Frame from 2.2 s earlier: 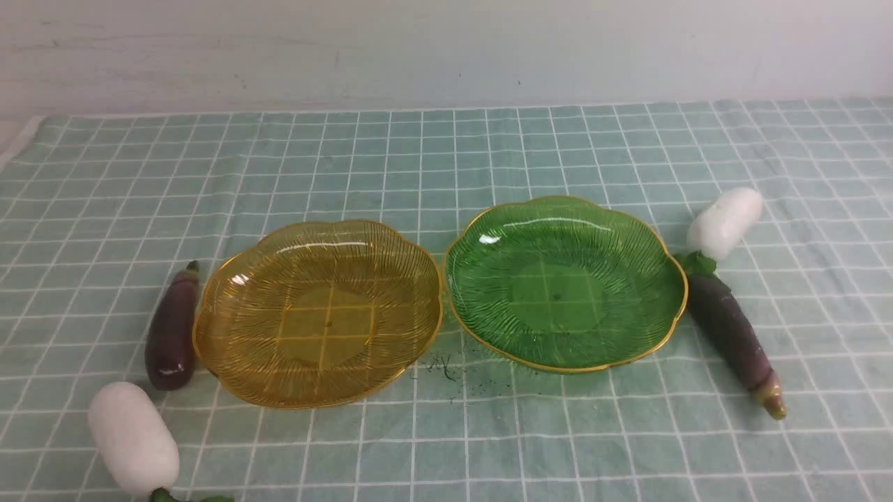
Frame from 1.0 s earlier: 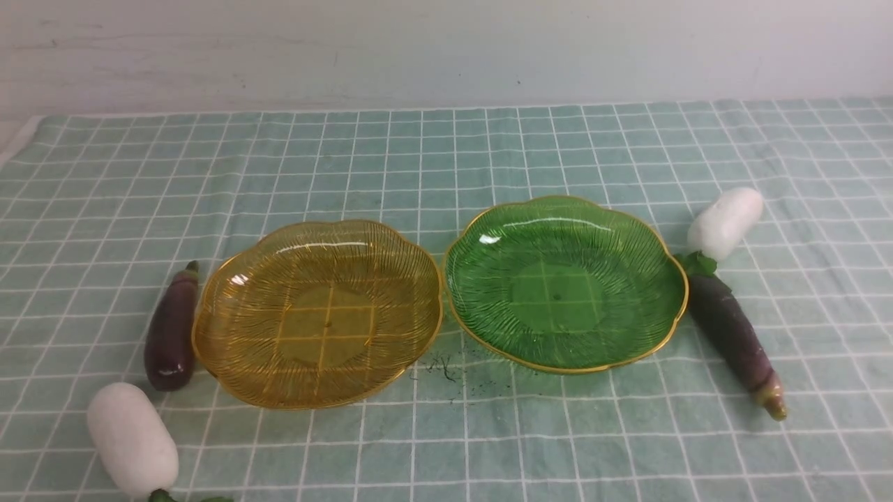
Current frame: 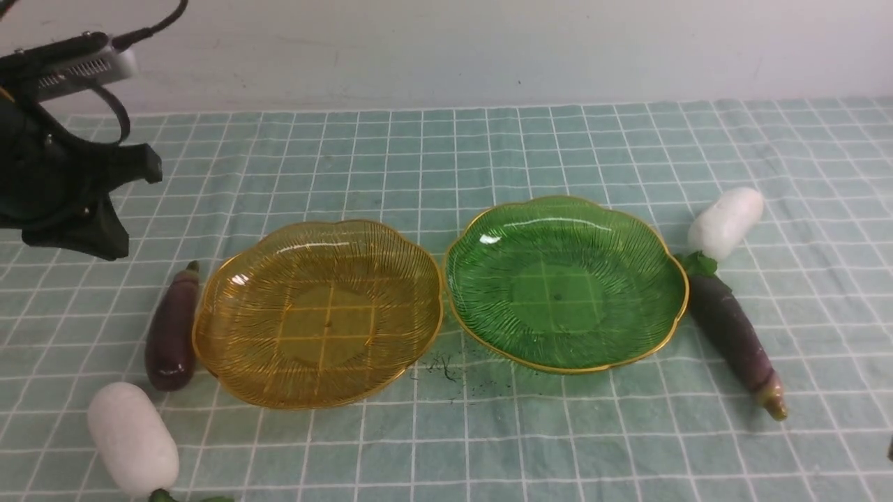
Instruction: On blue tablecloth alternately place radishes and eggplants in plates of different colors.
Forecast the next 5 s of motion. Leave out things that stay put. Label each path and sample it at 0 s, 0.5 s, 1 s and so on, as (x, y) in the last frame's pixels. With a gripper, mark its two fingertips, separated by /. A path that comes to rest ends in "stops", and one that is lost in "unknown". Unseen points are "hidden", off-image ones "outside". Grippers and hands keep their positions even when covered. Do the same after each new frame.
short purple eggplant: (173, 329) (173, 329) (173, 329) (156, 337) (221, 237) (266, 247) (300, 290) (310, 300) stops
long purple eggplant: (734, 337) (734, 337) (734, 337) (734, 337) (734, 337) (738, 337) (743, 337) (620, 322) (465, 302) (370, 297) (364, 309)
white radish with leaves: (134, 441) (134, 441) (134, 441) (116, 451) (123, 446) stops
robot's left gripper: (123, 249)/(123, 248) (154, 243)/(154, 243) (146, 276)/(184, 275) (162, 317)/(189, 317) (193, 182)/(221, 181) (295, 247)/(322, 250) (297, 252)/(323, 254) (232, 169)/(232, 169) (138, 344)/(138, 344) (58, 384)/(61, 383) (39, 432)/(113, 383)
robot's right gripper: outside (885, 405)/(885, 405) (884, 410)/(884, 410) (880, 413)/(880, 413) (845, 313)/(848, 313) (742, 324)/(789, 320) (730, 361)/(759, 356) (553, 239)/(582, 239) (377, 276)/(404, 278) (351, 269)/(400, 274) (410, 200)/(434, 200)

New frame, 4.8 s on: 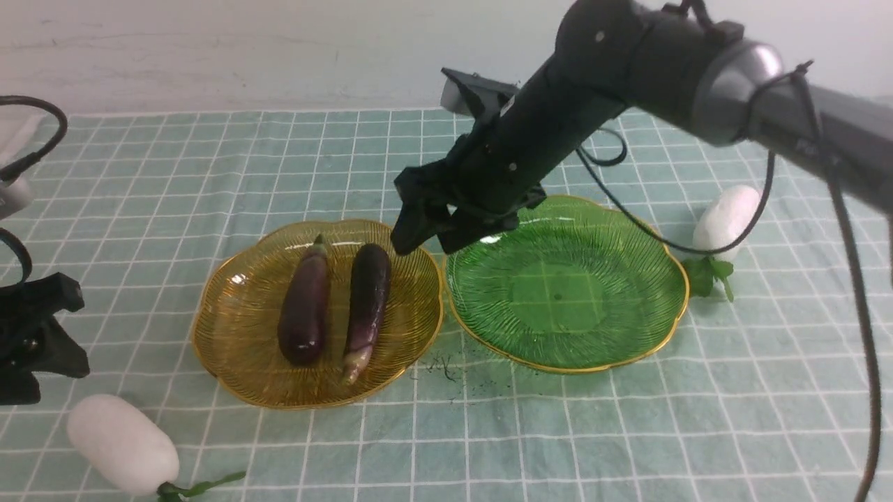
white radish with leaves: (126, 445) (126, 445) (258, 382) (390, 318) (522, 255) (511, 264) (501, 274) stops
white radish with leaves: (724, 226) (724, 226) (724, 226) (724, 226) (724, 226) (687, 204) (650, 182) (609, 237) (577, 276) (589, 275) (589, 275)
robot's left gripper: (39, 384)/(78, 365) (58, 458)/(133, 406) (75, 399)/(130, 366) (352, 184)/(402, 172) (509, 228)/(555, 222) (482, 245)/(517, 238) (398, 128)/(398, 128) (306, 257)/(306, 257) (239, 354)/(239, 354) (231, 328)/(231, 328) (218, 324)/(218, 324)
robot's right gripper: (398, 250)/(437, 249) (419, 197)/(435, 196) (492, 160)/(507, 159) (722, 102)/(748, 106) (717, 188)/(778, 206) (704, 231)/(744, 244) (662, 71)/(706, 83) (579, 228)/(633, 228) (653, 58)/(709, 59) outside outside

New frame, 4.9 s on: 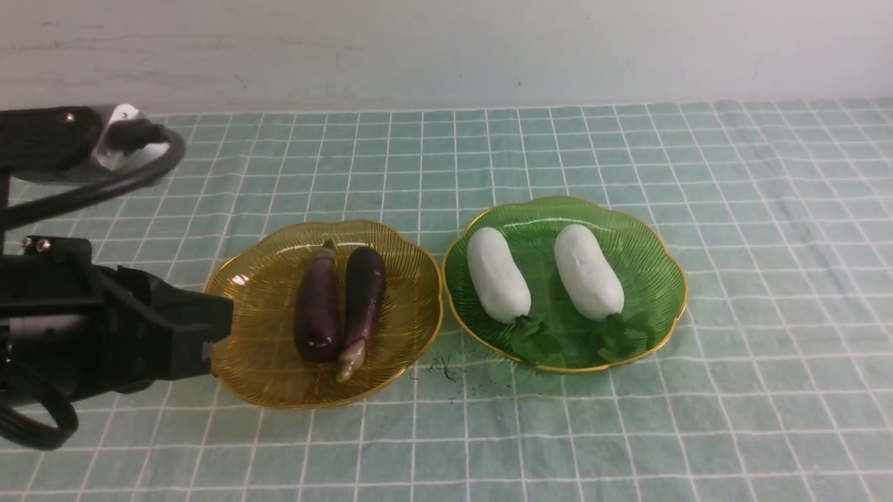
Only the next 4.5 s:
robot's left gripper: (231, 317)/(231, 317) (95, 397)/(95, 397) (29, 419)/(29, 419) (39, 458)/(39, 458) outside stops

